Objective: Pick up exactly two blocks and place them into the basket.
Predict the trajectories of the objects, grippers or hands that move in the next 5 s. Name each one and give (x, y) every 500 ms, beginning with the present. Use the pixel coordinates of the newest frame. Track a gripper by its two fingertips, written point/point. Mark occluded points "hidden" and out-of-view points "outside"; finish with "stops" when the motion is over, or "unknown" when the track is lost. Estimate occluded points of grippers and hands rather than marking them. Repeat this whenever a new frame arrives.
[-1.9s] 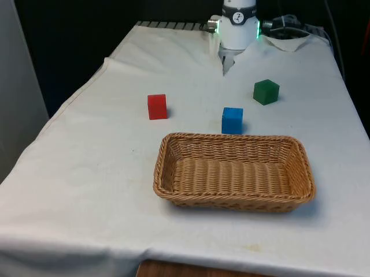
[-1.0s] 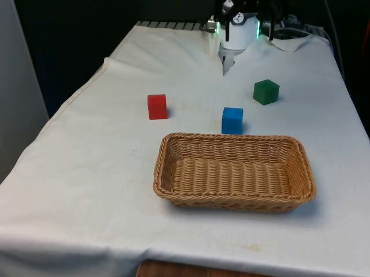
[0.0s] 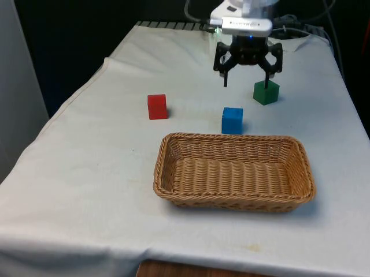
blue cube: (232, 121) (232, 121) (232, 121) (233, 120) (235, 113) (237, 106) (240, 106) (245, 116) (249, 135) (250, 158) (239, 165)
black two-finger gripper: (225, 87)/(266, 88) (223, 103)/(262, 105) (218, 116)/(255, 118) (221, 117)/(252, 119) (224, 111)/(250, 113) (225, 105)/(250, 106) (227, 104)/(253, 106) (231, 113)/(259, 115) (235, 132)/(264, 135) (236, 151)/(268, 155) (229, 147)/(276, 152)

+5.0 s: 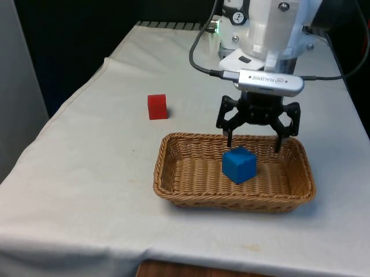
black two-finger gripper: (229, 147)/(276, 152) (223, 128)/(272, 134) (228, 112)/(276, 119) (233, 97)/(281, 104) (236, 93)/(282, 99) (238, 91)/(283, 95) (240, 86)/(285, 88) (243, 82)/(284, 83) (242, 75)/(282, 76) (240, 69)/(279, 68) (245, 73)/(281, 72)

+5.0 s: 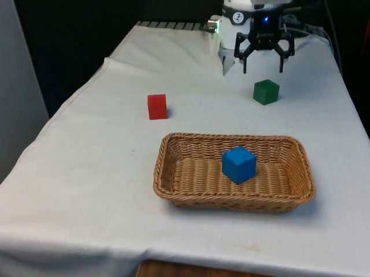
green cube: (266, 92) (266, 92) (266, 92) (266, 92) (266, 92) (266, 92) (267, 92) (270, 89) (276, 80) (280, 71) (277, 69)
black two-finger gripper: (245, 73)/(281, 72) (247, 77)/(283, 76) (248, 85)/(283, 84) (249, 91)/(283, 90) (250, 95)/(283, 93) (251, 96)/(282, 94) (256, 98)/(279, 96) (259, 96)/(281, 95) (266, 87)/(288, 85) (269, 79)/(294, 77) (266, 78)/(292, 76)

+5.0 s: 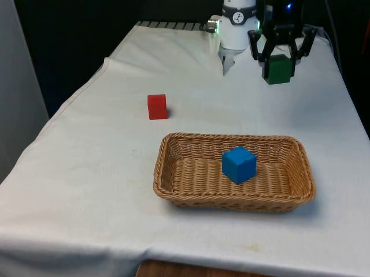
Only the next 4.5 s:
green cube: (277, 69) (271, 77) (258, 92) (242, 109) (227, 125) (210, 138) (198, 148) (197, 155) (196, 162) (196, 163)
black two-finger gripper: (266, 78)/(292, 76) (258, 86)/(286, 84) (245, 101)/(273, 101) (228, 117)/(256, 118) (212, 131)/(240, 134) (194, 146)/(222, 149) (181, 155)/(213, 158) (176, 155)/(215, 159) (172, 155)/(217, 159) (171, 134)/(219, 138)

